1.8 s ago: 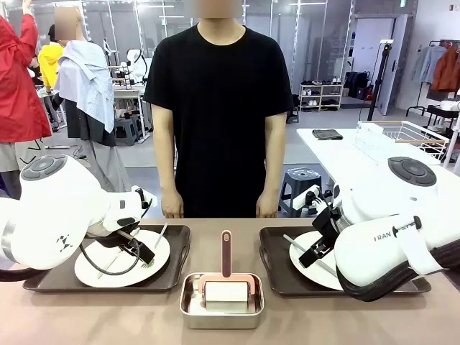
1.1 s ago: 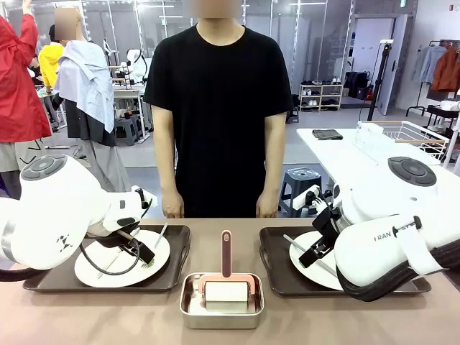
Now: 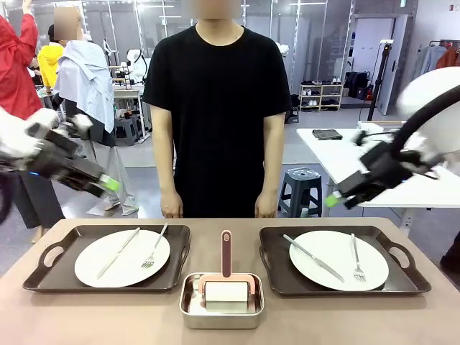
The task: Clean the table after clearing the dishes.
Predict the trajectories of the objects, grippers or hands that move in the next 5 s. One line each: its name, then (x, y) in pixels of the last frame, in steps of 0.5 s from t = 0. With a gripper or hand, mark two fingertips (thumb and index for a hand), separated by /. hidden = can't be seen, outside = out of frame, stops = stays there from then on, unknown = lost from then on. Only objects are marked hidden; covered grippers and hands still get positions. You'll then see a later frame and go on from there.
dark brown tray: (112, 259) (112, 259) (112, 259) (112, 259) (112, 259) (113, 257) (130, 247) (212, 209) (286, 170) (319, 155) (335, 154)
white plate: (122, 258) (122, 258) (122, 258) (122, 258) (122, 258) (123, 256) (139, 246) (217, 205) (287, 166) (315, 152) (329, 150)
silver knife: (119, 253) (119, 253) (119, 253) (119, 253) (119, 253) (119, 251) (134, 242) (210, 204) (281, 167) (310, 153) (325, 151)
silver fork: (155, 247) (155, 247) (155, 247) (155, 247) (155, 247) (155, 245) (168, 235) (233, 196) (287, 158) (309, 146) (324, 144)
hand on the left: (181, 215)/(176, 221) (181, 215)/(176, 221) (184, 215)/(179, 221) (189, 215)/(183, 221) (122, 209)/(112, 213) (89, 224)/(80, 227) (80, 232)/(71, 233) (164, 210)/(155, 213) (254, 183)/(246, 189) (315, 166)/(309, 174) (340, 161)/(335, 168)
hand on the right: (256, 215)/(262, 221) (256, 215)/(262, 221) (259, 215)/(264, 221) (268, 215)/(274, 221) (226, 204)/(229, 210) (203, 217)/(208, 223) (193, 220)/(200, 226) (236, 184)/(244, 187) (272, 151)/(280, 150) (279, 142)/(286, 140) outside
robot's left gripper: (125, 195)/(110, 198) (37, 190)/(32, 209) outside outside outside outside outside outside outside (136, 196)/(137, 188) (160, 256)/(171, 232)
robot's right gripper: (341, 208)/(323, 206) (439, 226)/(433, 202) outside stops

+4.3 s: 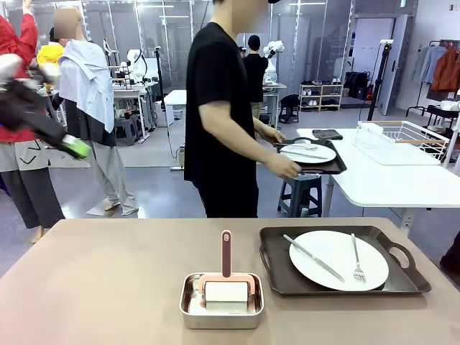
dark brown tray: (310, 156) (331, 155) (340, 152) (341, 151) stops
white plate: (308, 153) (325, 150) (335, 149) (339, 148) stops
silver knife: (303, 155) (321, 152) (331, 151) (334, 149) (335, 149) (335, 149) (334, 149) (335, 131) (340, 107) (340, 102) (338, 108)
silver fork: (302, 147) (320, 144) (330, 144) (333, 144) stops
dark gray cloth: (327, 134) (327, 134) (327, 134) (327, 134) (327, 134) (323, 134) (321, 134) hidden (341, 110) (341, 105) (337, 110)
hand on the left: (300, 169)/(293, 177) (338, 162)/(333, 169) (344, 159)/(339, 166) (344, 156)/(340, 163) (346, 146)/(342, 150) (341, 147)/(335, 151) (338, 148)/(331, 151) (340, 134)/(336, 139) (341, 111)/(340, 119) (334, 106)/(333, 114) (333, 108)/(331, 115)
hand on the right: (279, 142)/(286, 140) outside outside outside outside outside (315, 135)/(319, 137) outside outside (334, 98)/(341, 98) outside
robot's left gripper: (86, 154)/(83, 157) (159, 255)/(170, 232) (160, 256)/(170, 233) (186, 251)/(197, 228) (221, 232)/(230, 217) (221, 226)/(229, 212) (225, 236)/(230, 222) (227, 247)/(232, 232) (222, 263)/(226, 249) (227, 261)/(229, 254) (227, 258)/(228, 258)

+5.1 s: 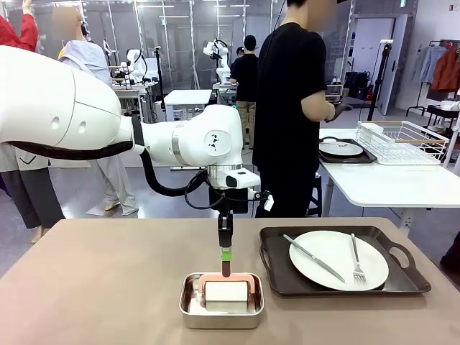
pink lint roller: (226, 274) (184, 222) (155, 225) (148, 227) (153, 236) (159, 247) (156, 258) (141, 260) (115, 257) (85, 252) (69, 235)
silver knife: (337, 109) (360, 100) (371, 118) (373, 126) stops
silver fork: (336, 144) (336, 144) (336, 144) (336, 144) (334, 140) (331, 134) (334, 113) (336, 94) (337, 91) (335, 95) (334, 96)
dark gray cloth: (336, 111) hidden hidden hidden hidden hidden (340, 100) (340, 97) (338, 96) (335, 99) (331, 99)
hand on the left: (333, 109)/(331, 116) (355, 107)/(355, 113) (373, 118)/(371, 124) (353, 137)/(350, 141) (343, 137)/(338, 141) (337, 133)/(332, 136) (336, 113)/(333, 119) (334, 97)/(333, 104) (335, 92)/(333, 99) (332, 97)/(330, 104) (332, 99)/(331, 106)
robot's left gripper: (227, 260)/(228, 256) (206, 212)/(203, 208) (142, 208)/(135, 208) (145, 210)/(137, 209) (145, 212)/(138, 212) (154, 229)/(147, 231) (148, 244)/(141, 248) (131, 246)/(124, 249) (110, 243)/(104, 246) (78, 236)/(72, 238) (61, 223)/(53, 224)

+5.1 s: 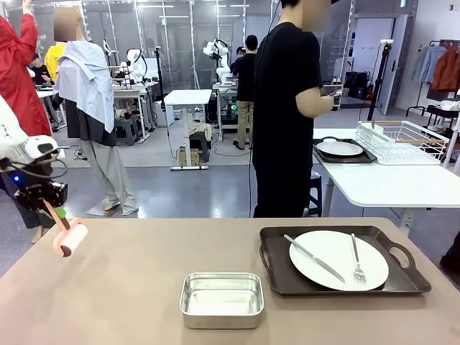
pink lint roller: (67, 231) (62, 206) (65, 214) (88, 214) (167, 222) (181, 257) (200, 265) (218, 272) (223, 275) (218, 276) (218, 275)
white plate: (340, 149) (340, 149) (340, 149) (340, 149) (339, 146) (337, 135) (343, 124) (342, 117) (333, 114) (333, 111) (370, 106)
silver fork: (334, 96) (376, 103) (378, 117) (379, 122) stops
dark gray cloth: (330, 99) (322, 111) (322, 115) hidden (329, 122) (333, 117) (332, 113) (333, 111) (335, 106) (344, 101) (335, 112)
hand on the left: (333, 99)/(331, 106) (380, 103)/(379, 109) (379, 113)/(377, 119) (359, 125)/(354, 132) (348, 149)/(341, 155) (344, 135)/(336, 141) (343, 125)/(336, 132) (341, 118)/(334, 126) (335, 115)/(329, 123) (335, 114)/(328, 122) (371, 109)/(366, 118)
robot's left gripper: (60, 217)/(53, 218) (55, 190)/(47, 191) (58, 199)/(51, 200) (68, 194)/(60, 195) (169, 202)/(166, 198) (176, 241)/(177, 233) (181, 246)/(182, 239) (222, 261)/(223, 254) (227, 267)/(228, 260) (221, 267)/(222, 261) (221, 266)/(221, 250)

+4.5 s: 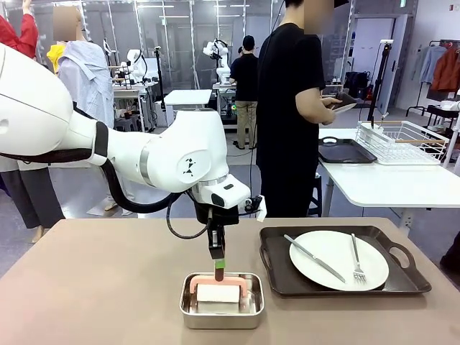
white plate: (333, 111) (370, 106) (407, 101) (415, 120) (418, 128) stops
dark gray cloth: (344, 101) (335, 112) (327, 124) hidden hidden hidden (331, 134) stops
hand on the left: (335, 114)/(328, 122) (371, 109)/(366, 118) (407, 104)/(404, 113) (420, 109)/(422, 119) (429, 116)/(431, 125) (382, 140)/(381, 147) (321, 168)/(314, 172) (305, 171)/(294, 172) (305, 172)/(292, 173) (296, 171)/(285, 172) (258, 180)/(252, 183)
hand on the right: (333, 101)/(342, 101) outside outside outside outside outside (318, 134)/(323, 132) outside outside outside (297, 170)/(301, 172)
robot's left gripper: (221, 267)/(222, 261) (221, 266)/(221, 250) (224, 264)/(225, 242) (222, 262)/(222, 238) (222, 263)/(223, 239) (222, 261)/(222, 238) (192, 190)/(176, 180) (107, 153)/(91, 169) (25, 157)/(20, 181) (15, 168)/(12, 193) (17, 165)/(14, 190)

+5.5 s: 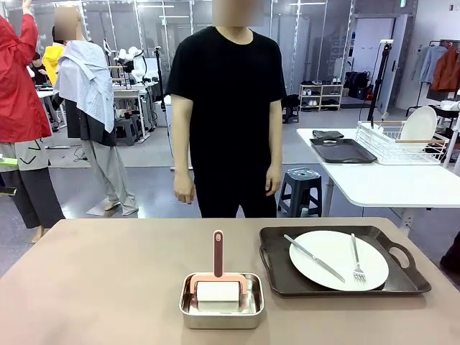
dark brown tray: (341, 261) (341, 261) (340, 261) (339, 259) (326, 244) (296, 206) (279, 171) (309, 153) (334, 143) (342, 147) (343, 148)
white plate: (339, 260) (339, 260) (338, 260) (337, 259) (324, 243) (296, 204) (281, 168) (311, 151) (333, 139) (339, 145) hidden
silver knife: (314, 258) (314, 258) (314, 258) (314, 258) (305, 242) (282, 205) (272, 171) (307, 154) (333, 143) hidden hidden
silver fork: (357, 259) (357, 259) (357, 259) (355, 258) (342, 241) (311, 202) (292, 166) (315, 147) (333, 137) hidden hidden
hand on the left: (193, 198)/(188, 203) (199, 200)/(196, 205) (224, 210)/(221, 217) (247, 226)/(243, 233) (253, 224)/(249, 231) (233, 196)/(231, 202) (229, 171)/(227, 177) (281, 160)/(276, 166) (326, 149)/(320, 156) outside outside
hand on the right: (267, 189)/(269, 196) (285, 202)/(289, 207) (354, 213)/(364, 216) (366, 227)/(376, 228) (357, 221)/(367, 221) (317, 186)/(327, 185) (288, 154)/(295, 152) (296, 140)/(303, 138) (306, 131)/(312, 129) outside outside
robot's left gripper: (17, 165)/(14, 190) (5, 161)/(2, 187) outside stops
robot's right gripper: outside outside outside outside outside outside outside outside (378, 157)/(370, 139) (283, 203)/(273, 208) (281, 213)/(272, 223)

